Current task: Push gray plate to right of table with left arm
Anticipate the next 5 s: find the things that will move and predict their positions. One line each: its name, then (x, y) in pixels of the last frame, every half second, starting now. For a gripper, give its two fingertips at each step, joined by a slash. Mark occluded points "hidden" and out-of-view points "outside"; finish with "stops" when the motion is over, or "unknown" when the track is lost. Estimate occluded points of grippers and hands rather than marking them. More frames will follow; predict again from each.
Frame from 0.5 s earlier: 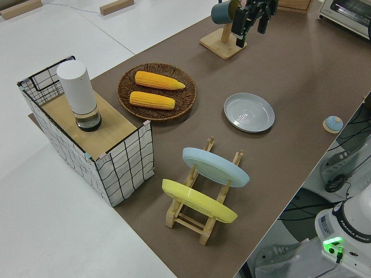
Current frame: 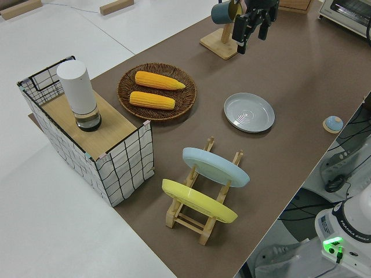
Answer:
gray plate: (249, 112) (249, 112) (249, 112) (249, 112) (249, 112) (249, 112) (249, 113) (249, 113) (251, 112) (257, 110) (276, 86)
black robot gripper: (241, 53)/(262, 39) (238, 67)/(258, 52) (234, 80)/(253, 66) (231, 95)/(250, 80) (232, 111)/(250, 96) (233, 127)/(249, 111) (235, 134)/(248, 120) (237, 134)/(245, 124) (239, 132)/(244, 126) (243, 127)/(246, 124) (264, 100)/(266, 97)

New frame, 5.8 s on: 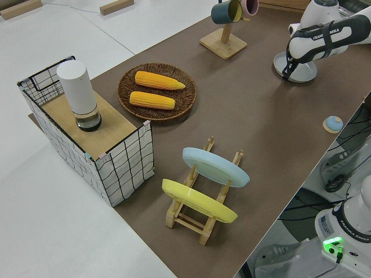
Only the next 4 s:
gray plate: (295, 67) (302, 60) (305, 58) (308, 56) stops
black robot gripper: (285, 79)/(287, 76) (292, 72)/(295, 70) (296, 70)/(298, 68) (299, 68)/(301, 66) (295, 69)/(301, 62) (288, 68)/(299, 57) (283, 63)/(294, 51) (265, 57)/(279, 44) (246, 52)/(262, 38)

